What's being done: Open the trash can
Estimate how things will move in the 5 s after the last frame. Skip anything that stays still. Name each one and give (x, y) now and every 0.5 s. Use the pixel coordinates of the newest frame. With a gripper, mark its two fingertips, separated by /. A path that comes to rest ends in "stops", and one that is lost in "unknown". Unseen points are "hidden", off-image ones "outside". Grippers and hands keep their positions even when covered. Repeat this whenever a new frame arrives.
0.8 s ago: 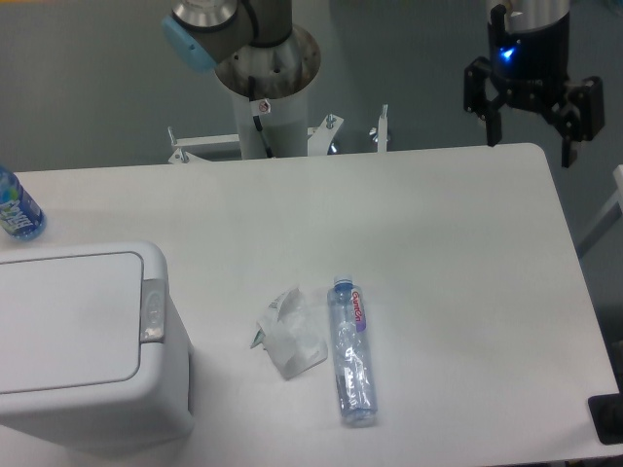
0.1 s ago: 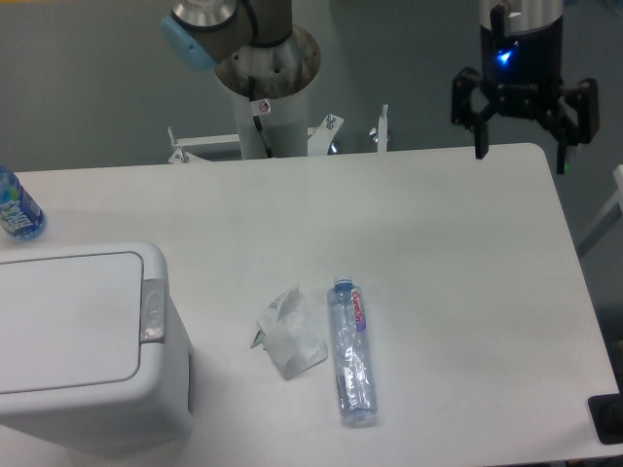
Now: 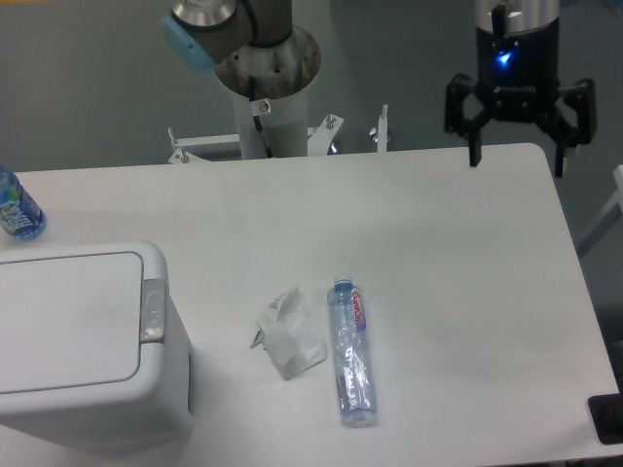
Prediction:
gripper: (563, 171)/(483, 162) (491, 216)/(409, 219) (352, 274)/(272, 277) (269, 307)/(190, 304) (251, 312)/(172, 309) (243, 316)/(164, 312) (238, 320)/(160, 316) (236, 320)/(158, 317) (236, 321)/(159, 317) (236, 323)/(159, 320) (241, 326)/(157, 321)

